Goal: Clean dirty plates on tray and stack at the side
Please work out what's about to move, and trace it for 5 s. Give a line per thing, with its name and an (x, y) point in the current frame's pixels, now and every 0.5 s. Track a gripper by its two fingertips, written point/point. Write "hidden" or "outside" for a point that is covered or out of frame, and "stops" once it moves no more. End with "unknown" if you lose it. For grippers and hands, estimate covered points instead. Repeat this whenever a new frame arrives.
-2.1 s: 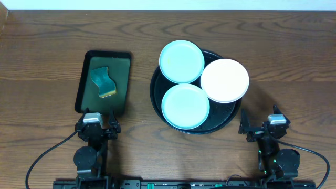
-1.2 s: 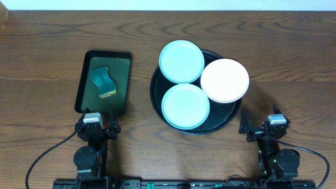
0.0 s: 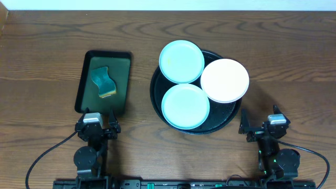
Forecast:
green and yellow sponge: (103, 82) (103, 82) (103, 82) (103, 82) (103, 82) (103, 82) (103, 82) (103, 84) (102, 84) (100, 77) (100, 72)
robot's left gripper: (91, 104)/(114, 104) (115, 100)/(136, 113) (103, 83)/(126, 90) (97, 59)/(119, 58) (87, 47)/(108, 41) (91, 70)/(108, 62) (95, 79)/(109, 72) (96, 78)/(110, 71) (103, 79)/(104, 79) (101, 62)/(102, 61) (105, 75)/(106, 74)

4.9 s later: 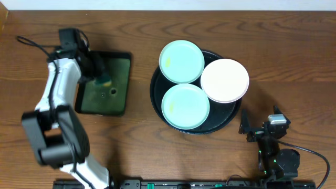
green and yellow sponge: (100, 73) (98, 70) (101, 69) (104, 76) (106, 82) stops
robot's left gripper: (102, 66)/(103, 65) (96, 55)/(98, 54) (107, 77)/(109, 76) stops
robot's right gripper: (244, 109)/(272, 106) (244, 109)/(272, 106) (242, 115)/(272, 99) (239, 84)/(267, 71) (201, 88)/(216, 78) (191, 90)/(201, 81) (192, 93)/(198, 86) (192, 91)/(198, 85) (195, 90)/(196, 88) (189, 93)/(199, 85) (184, 83)/(197, 79)

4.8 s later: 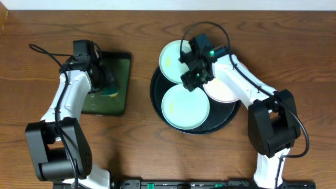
green and yellow sponge: (107, 82) (107, 82) (107, 81) (107, 81) (107, 81) (115, 83) (149, 89) (175, 98) (180, 102) (181, 100) (182, 100)
robot's left gripper: (108, 74)/(110, 74) (108, 74)/(110, 73) (108, 73)/(110, 73) (108, 73)/(110, 73) (108, 73)/(110, 73) (113, 72)/(114, 71) (158, 83)/(160, 83) (181, 90)/(183, 90) (184, 98)/(189, 97) (181, 95)/(192, 93) (180, 95)/(192, 93)
robot's right gripper: (184, 86)/(197, 79) (188, 90)/(213, 90) (196, 112)/(212, 114) (204, 113)/(216, 115) (205, 112)/(210, 113) (206, 111)/(206, 111) (205, 109)/(205, 109) stops

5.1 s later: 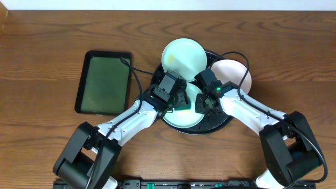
green and yellow sponge: (182, 100) (182, 100) (179, 103) (169, 106) (170, 99) (180, 104) (167, 99) (171, 104) (176, 110) (167, 107) (186, 109)
robot's left gripper: (180, 94)/(192, 92) (185, 94)/(186, 94) (184, 102)/(185, 102) (167, 103)/(169, 103) (175, 93)/(176, 92) (184, 102)/(185, 102) (162, 97)/(163, 97) (179, 100)/(180, 100) (181, 108)/(183, 108) (165, 101)/(166, 101) (192, 106)/(193, 106)

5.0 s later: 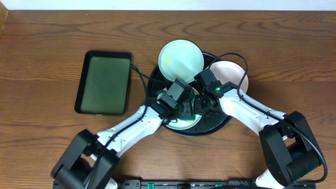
green and yellow sponge: (186, 109) (180, 109) (153, 100) (127, 90) (115, 94) (111, 96) stops
mint green plate: (180, 107) (179, 107) (178, 101) (176, 96) (188, 75) (187, 61) (181, 59) (220, 55) (249, 62) (272, 71) (277, 72)
robot's left gripper: (192, 106)/(193, 106) (180, 107)/(181, 107) (155, 90)/(156, 90) (126, 81)/(127, 81) (109, 88)/(110, 88) stops
robot's right gripper: (202, 111)/(202, 111) (202, 111)/(202, 111) (202, 111)/(202, 111) (200, 93)/(200, 93) (211, 62)/(211, 62) (203, 46)/(203, 46) (193, 56)/(193, 56) (243, 52)/(243, 52) (306, 65)/(306, 65) (296, 73)/(304, 81) (261, 40)/(283, 48)

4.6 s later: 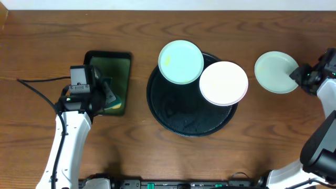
green and yellow sponge: (111, 96) (111, 96) (111, 96) (111, 96) (111, 97) (112, 96) (113, 96) (113, 89) (113, 83) stops
mint green plate: (181, 62) (181, 62) (181, 62) (181, 62) (181, 64) (178, 72) (175, 81) (172, 93) (167, 100) (169, 99) (176, 95)
robot's left gripper: (109, 88)/(110, 88) (109, 88)/(110, 88) (109, 88)/(110, 88) (109, 88)/(110, 88) (109, 90)/(110, 89) (109, 90)/(110, 89) (112, 89)/(113, 89) (116, 85)/(117, 85) (108, 72)/(109, 71) (111, 77)/(112, 77) (111, 76)/(112, 75)
robot's right gripper: (295, 70)/(304, 80) (239, 47)/(262, 52) (195, 52)/(212, 51) (195, 58)/(210, 60) (191, 63)/(204, 66) (195, 67)/(195, 67) (195, 75)/(195, 75) (195, 88)/(195, 88) (185, 93)/(185, 93) (190, 92)/(190, 92) (199, 86)/(199, 86)

